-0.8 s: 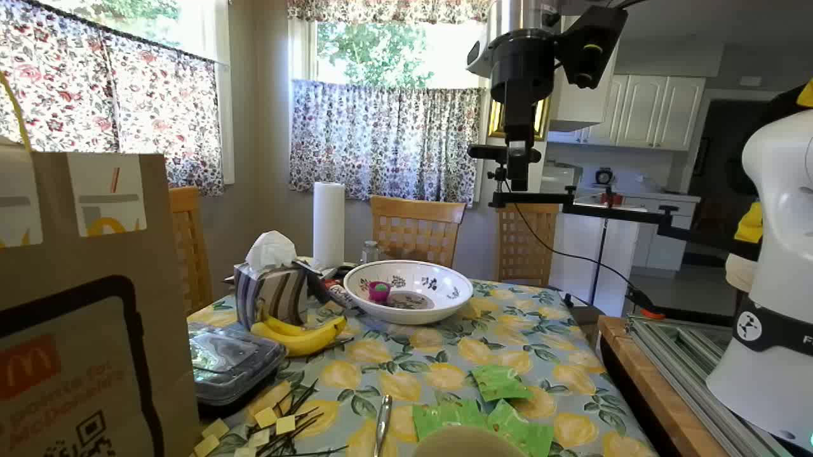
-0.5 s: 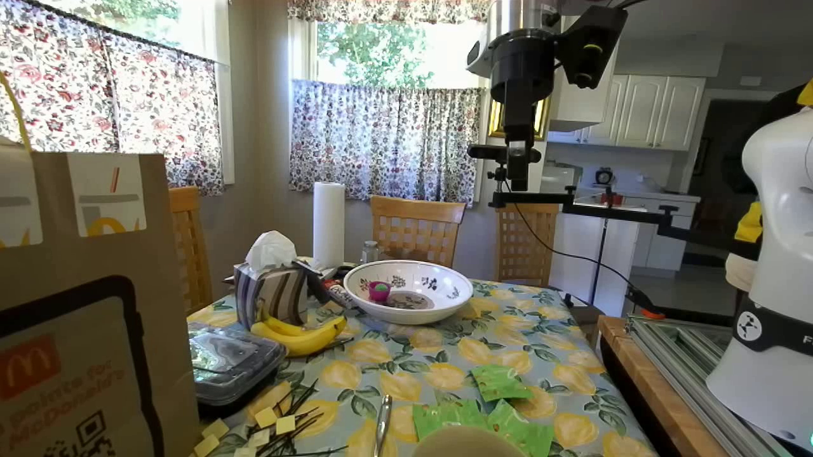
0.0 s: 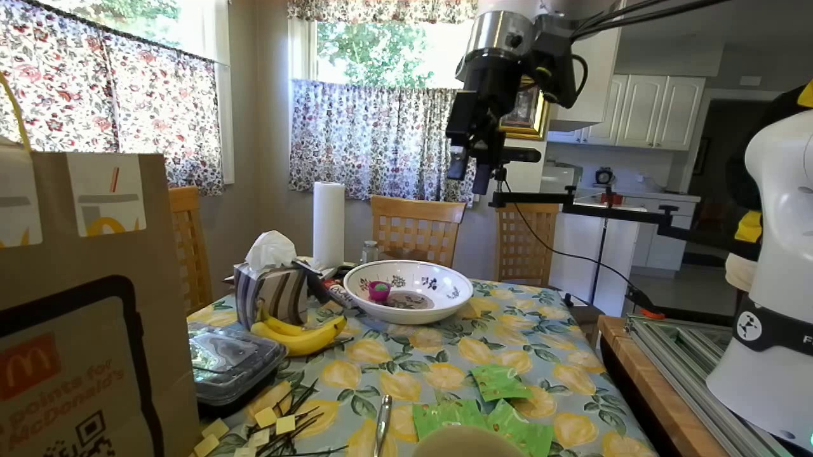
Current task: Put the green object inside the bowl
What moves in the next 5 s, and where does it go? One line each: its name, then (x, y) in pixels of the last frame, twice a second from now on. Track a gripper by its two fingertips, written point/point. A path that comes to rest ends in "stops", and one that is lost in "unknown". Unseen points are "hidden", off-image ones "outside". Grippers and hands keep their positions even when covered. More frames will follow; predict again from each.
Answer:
gripper: (478, 194)/(458, 182) (452, 251)/(416, 246) (458, 299)/(413, 297) (462, 314)/(416, 317) (488, 338)/(448, 355) (484, 366)/(448, 391) (470, 379)/(434, 405) (464, 390)/(427, 418) (459, 398)/(423, 427) (449, 413)/(426, 432) (438, 413)/(428, 421)

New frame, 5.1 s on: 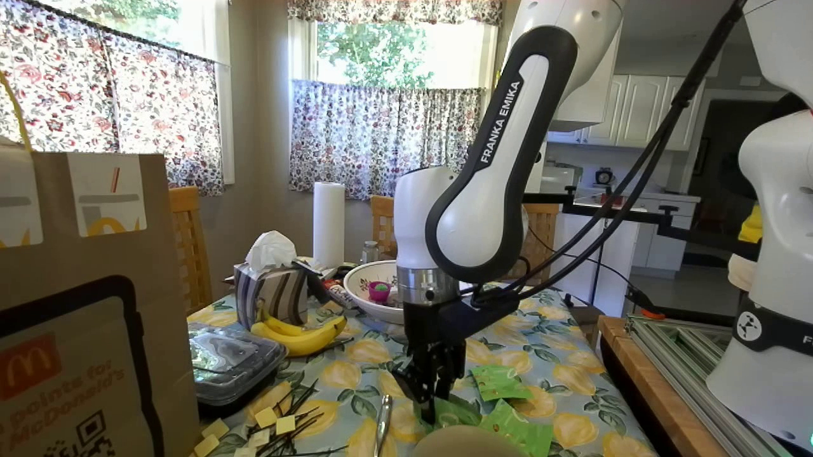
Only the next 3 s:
green packet: (448, 413) (462, 394) (476, 376) (487, 402) hidden hidden hidden
gripper: (440, 411)/(429, 420) (462, 381)/(454, 390) (460, 368)/(453, 378) (472, 397)/(467, 410) (477, 414)/(472, 435) (486, 402)/(477, 455) (512, 348)/(517, 398)

